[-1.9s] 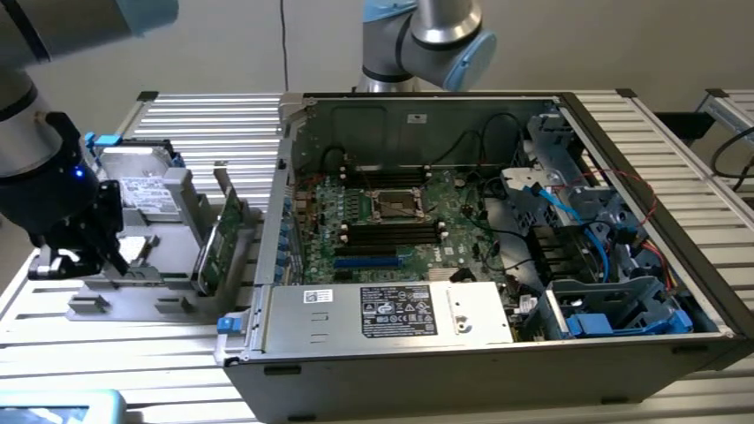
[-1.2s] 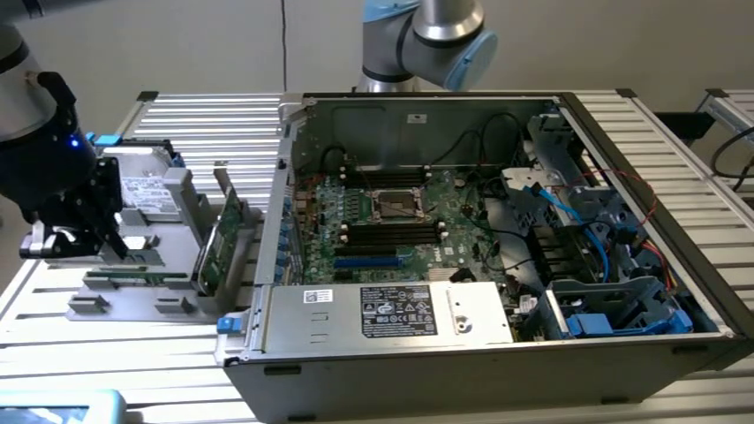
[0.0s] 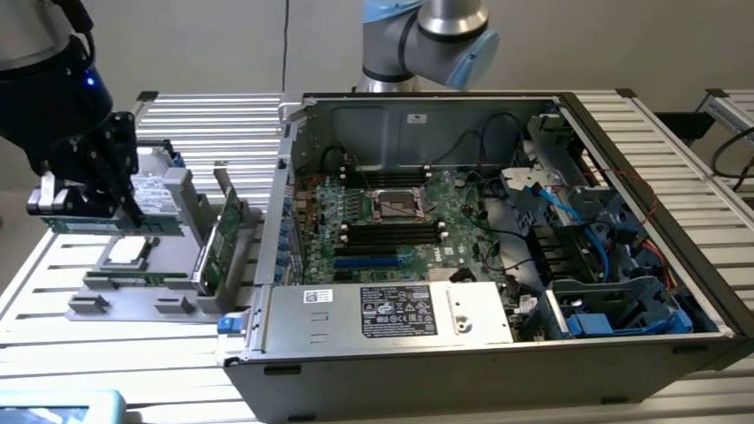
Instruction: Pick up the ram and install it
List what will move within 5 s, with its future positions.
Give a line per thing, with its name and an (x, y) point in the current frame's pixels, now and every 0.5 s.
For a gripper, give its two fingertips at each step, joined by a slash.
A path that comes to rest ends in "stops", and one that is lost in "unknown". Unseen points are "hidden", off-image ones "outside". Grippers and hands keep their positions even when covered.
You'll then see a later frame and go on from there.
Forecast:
green RAM stick: (113, 225) (124, 210) (141, 200) (163, 193) (186, 190) (210, 188) (233, 185) (258, 183) (283, 181) (307, 179) (332, 177)
gripper: (133, 222)/(132, 225) (145, 206)/(144, 209) (164, 197)/(162, 199) (186, 191)/(185, 194) (209, 187)/(209, 190) (234, 186)/(233, 188) (258, 183)/(258, 186) (283, 180)/(282, 183) (308, 179)/(307, 181) (332, 178)/(332, 181) (356, 176)/(356, 178)

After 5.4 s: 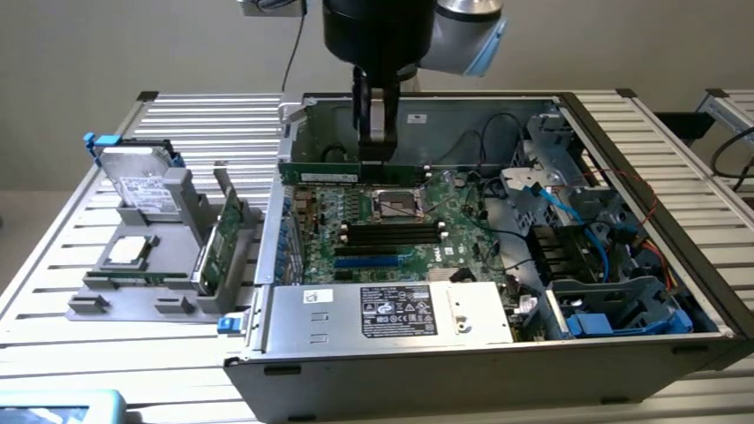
green RAM stick: (351, 174) (369, 169) (384, 164) (398, 159) (402, 150) (405, 142) stops
gripper: (373, 172)/(374, 175) (393, 167)/(393, 170) (409, 162)/(409, 165) (419, 156)/(420, 158) (425, 148)/(425, 150) (424, 138)/(424, 140) (421, 130)/(422, 132) stops

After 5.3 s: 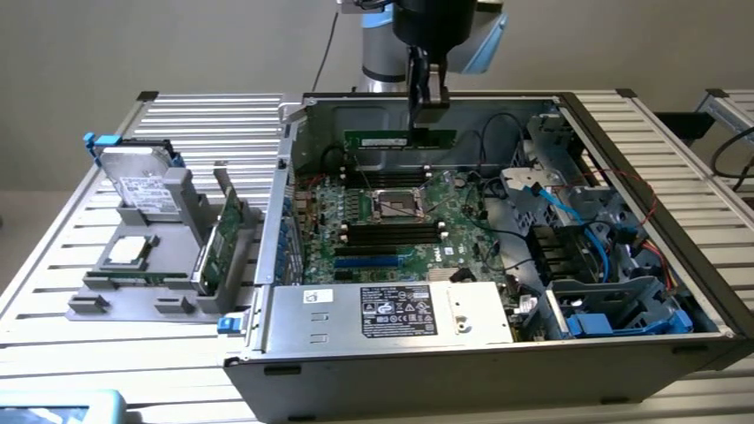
green RAM stick: (401, 140) (401, 145) (400, 147) (399, 150) (398, 153) (398, 157) (398, 161) (397, 165) (397, 168) stops
gripper: (417, 137)/(417, 139) (417, 142)/(417, 143) (416, 144)/(417, 146) (416, 148)/(416, 150) (415, 151)/(416, 152) (415, 156)/(415, 157) (414, 160)/(415, 161) (414, 163)/(414, 165) (413, 166)/(414, 168) (413, 169)/(413, 171) (412, 173)/(413, 174)

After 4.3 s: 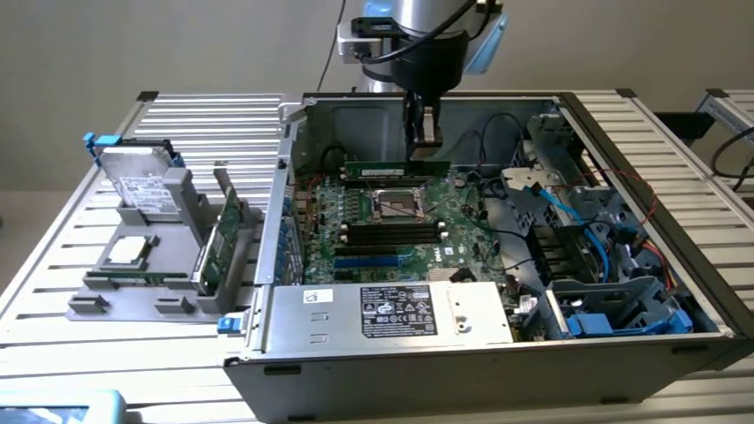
green RAM stick: (397, 171) (397, 173) (397, 175) (397, 177) (396, 178) (396, 181) (396, 185) (396, 190) (396, 193) (395, 196) (395, 199)
gripper: (413, 168)/(414, 170) (413, 171)/(413, 173) (412, 174)/(413, 176) (412, 175)/(413, 176) (412, 176)/(412, 178) (412, 179)/(412, 181) (411, 184)/(411, 186) (411, 189)/(411, 191) (411, 192)/(411, 194) (410, 196)/(410, 198) (409, 200)/(410, 202)

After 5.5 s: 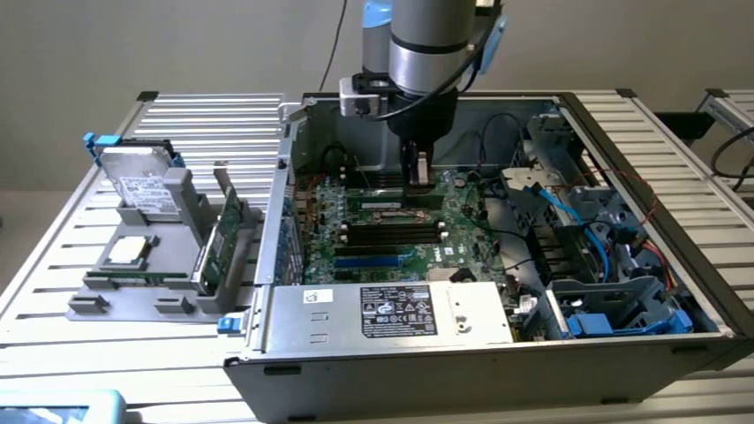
green RAM stick: (395, 203) (395, 206) (395, 208) (395, 211) (395, 214) (395, 217) (395, 219) (395, 221) stops
gripper: (409, 202)/(410, 203) (409, 203)/(410, 205) (409, 207)/(410, 208) (409, 210)/(410, 212) (409, 213)/(410, 215) (409, 216)/(410, 217) (410, 218)/(410, 220) stops

